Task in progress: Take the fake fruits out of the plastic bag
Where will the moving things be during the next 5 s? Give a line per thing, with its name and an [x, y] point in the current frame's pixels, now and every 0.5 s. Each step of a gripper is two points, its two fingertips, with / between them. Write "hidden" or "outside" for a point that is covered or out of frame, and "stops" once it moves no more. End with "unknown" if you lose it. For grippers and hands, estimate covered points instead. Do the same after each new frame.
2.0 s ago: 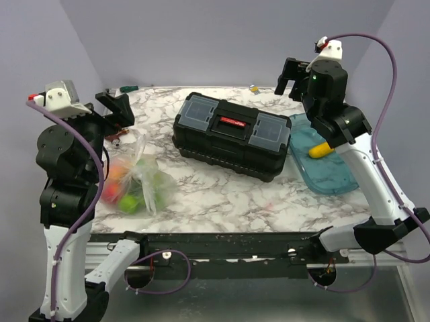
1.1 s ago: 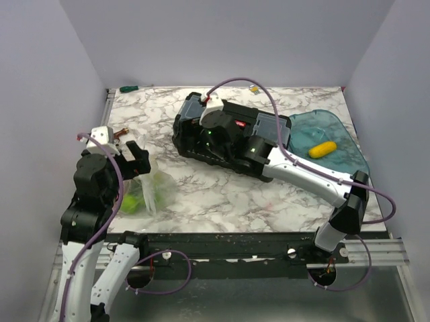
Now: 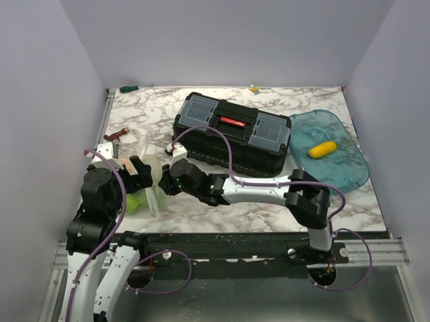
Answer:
clear plastic bag of fake fruits: [139, 184] [144, 186] [152, 188] [154, 188] [155, 188] [155, 188] [157, 189] [163, 189] stops
robot's left gripper: [123, 170]/[149, 165] [130, 168]/[155, 163] [142, 165]/[157, 163] [142, 166]/[156, 164] [151, 166]/[156, 166] [146, 167]/[165, 166] [158, 167]/[158, 167] stops
robot's right gripper: [159, 184]/[162, 183] [174, 186]/[174, 186] [181, 189]/[181, 189] [181, 188]/[181, 188] [182, 188]/[182, 188] [182, 188]/[182, 188] [183, 186]/[183, 186] [200, 189]/[200, 189] [191, 186]/[193, 185] [175, 184]/[195, 177] [165, 176]/[185, 174]

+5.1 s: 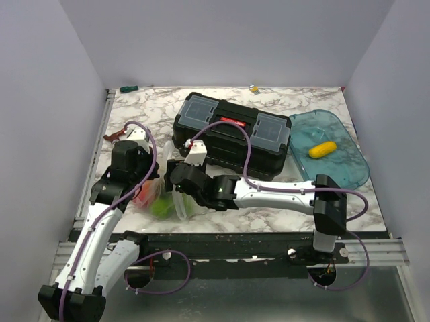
clear plastic bag of fake fruits: [163, 188] [163, 188] [163, 188] [165, 187] [170, 187] stops
robot's left gripper: [159, 164]/[159, 164] [160, 164]/[160, 164] [160, 164]/[160, 164] [160, 164]/[160, 164] [161, 163]/[165, 163] [167, 169]/[182, 170] [175, 169]/[175, 169] [170, 167]/[170, 167] [149, 165]/[149, 165] [146, 165]/[146, 165] [151, 165]/[151, 165]
robot's right gripper: [165, 176]/[185, 174] [165, 174]/[184, 173] [170, 171]/[179, 170] [176, 172]/[176, 172] [184, 174]/[184, 174] [182, 175]/[182, 175] [178, 174]/[183, 174] [180, 174]/[181, 174] [189, 176]/[189, 176] [200, 174]/[204, 173] [177, 172]/[194, 165]

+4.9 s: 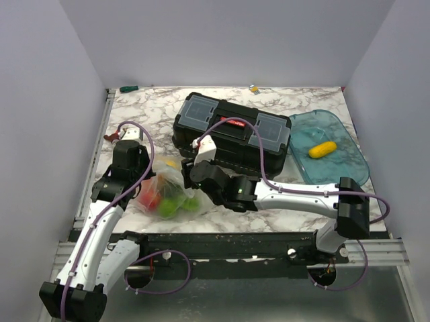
clear plastic bag of fake fruits: [171, 188] [171, 188] [171, 188] [172, 188] [177, 188] [175, 188] [175, 188] [176, 188] [179, 188] [185, 188] [188, 188]
robot's left gripper: [150, 165]/[150, 165] [152, 165]/[152, 165] [152, 165]/[152, 165] [151, 164]/[151, 164] [150, 164]/[150, 164] [150, 164]/[150, 164] [150, 164]/[150, 164] [152, 164]/[152, 164] [151, 165]/[167, 165] [161, 167]/[186, 175] [165, 159]/[183, 166]
robot's right gripper: [182, 170]/[196, 166] [171, 178]/[189, 169] [186, 177]/[193, 174] [202, 176]/[206, 174] [209, 175]/[214, 175] [196, 161]/[214, 159] [193, 172]/[216, 162] [207, 170]/[212, 169] [213, 170]/[213, 170] [215, 169]/[216, 169] [219, 168]/[219, 168]

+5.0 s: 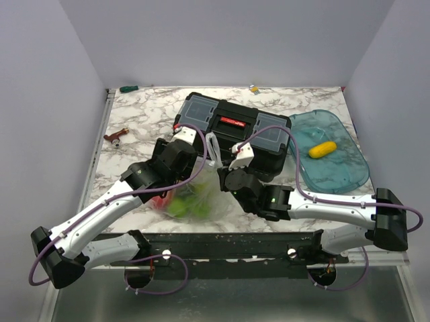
clear plastic bag of fake fruits: [188, 188] [188, 188] [183, 185] [182, 170] [188, 177] [190, 179] [190, 179] [190, 181] stops
robot's left gripper: [164, 159]/[184, 166] [174, 164]/[174, 164] [149, 162]/[149, 162] [143, 144]/[143, 144] [152, 155]/[152, 155] [158, 155]/[158, 155] [157, 155]/[157, 155] [158, 154]/[158, 154] [159, 155]/[159, 155] [163, 155]/[164, 155] [154, 176]/[171, 175]
robot's right gripper: [219, 168]/[219, 168] [219, 169]/[219, 169] [216, 166]/[216, 166] [214, 144]/[214, 144] [205, 162]/[207, 161] [186, 158]/[204, 147] [183, 154]/[196, 147] [204, 194]/[206, 193] [209, 214]/[218, 209] [206, 187]/[224, 175] [193, 180]/[209, 170]

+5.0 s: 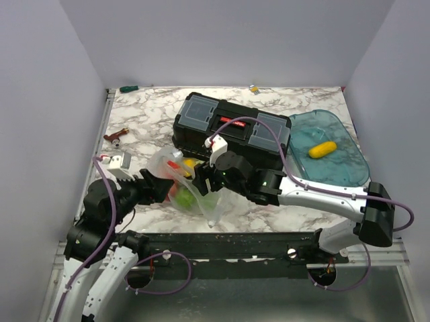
robot's left gripper: [158, 180]/[173, 179] [181, 189]/[191, 183] [181, 180]/[188, 176] [181, 183]/[181, 183] [179, 204]/[179, 204] [175, 206]/[187, 206] [161, 164]/[182, 173] [167, 159]/[188, 170] [168, 161]/[189, 175] [165, 172]/[186, 182] [170, 179]/[190, 185]
robot's right gripper: [193, 181]/[208, 171] [191, 177]/[201, 170] [191, 174]/[200, 168] [196, 167]/[198, 166] [204, 137]/[204, 137] [195, 145]/[207, 138] [200, 157]/[223, 154] [201, 192]/[222, 190] [212, 193]/[212, 193] [206, 201]/[206, 201] [205, 200]/[205, 200]

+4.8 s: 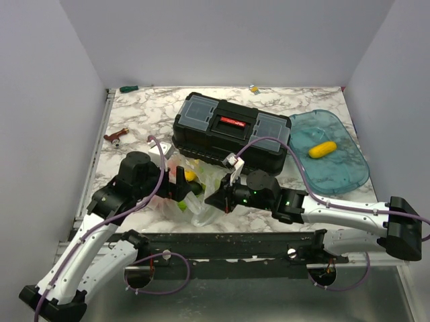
robot's left gripper: [171, 179]/[192, 187] [159, 176]/[181, 186] [159, 178]/[179, 194] [154, 168]/[178, 179] [158, 159]/[158, 159] [165, 168]/[165, 168] stops
robot's right gripper: [205, 200]/[205, 200] [206, 198]/[206, 198] [207, 196]/[207, 196] [206, 196]/[206, 196] [219, 196]/[219, 196] [232, 210]/[243, 207] [221, 181]/[240, 174] [189, 187]/[190, 186] [191, 183]/[192, 182] [182, 196]/[184, 194] [174, 215]/[178, 212]

